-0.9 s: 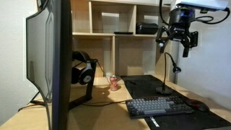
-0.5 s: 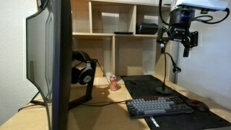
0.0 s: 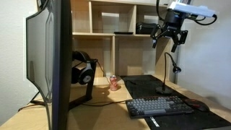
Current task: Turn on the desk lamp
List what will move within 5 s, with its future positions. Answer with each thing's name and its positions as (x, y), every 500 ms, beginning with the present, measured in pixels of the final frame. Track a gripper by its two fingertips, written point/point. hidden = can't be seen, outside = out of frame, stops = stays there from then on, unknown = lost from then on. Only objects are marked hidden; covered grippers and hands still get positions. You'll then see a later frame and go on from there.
gripper: (171, 52)/(154, 48) (170, 49)/(153, 46) (162, 35)/(147, 31) (151, 42)/(137, 39) (139, 45)/(128, 42) (140, 55)/(131, 52) (140, 59)/(132, 57) (136, 69)/(131, 67) (134, 71)/(131, 69) (130, 75)/(131, 73) (129, 75)/(131, 74)

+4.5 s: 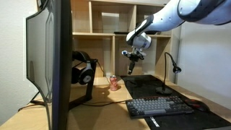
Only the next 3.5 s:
gripper: (130, 75)/(131, 73) (129, 75)/(131, 73) (131, 78)/(134, 75) (132, 81)/(136, 77) (131, 82)/(135, 79) (131, 84)/(135, 80) (131, 84)/(134, 81) (132, 84)/(133, 83)

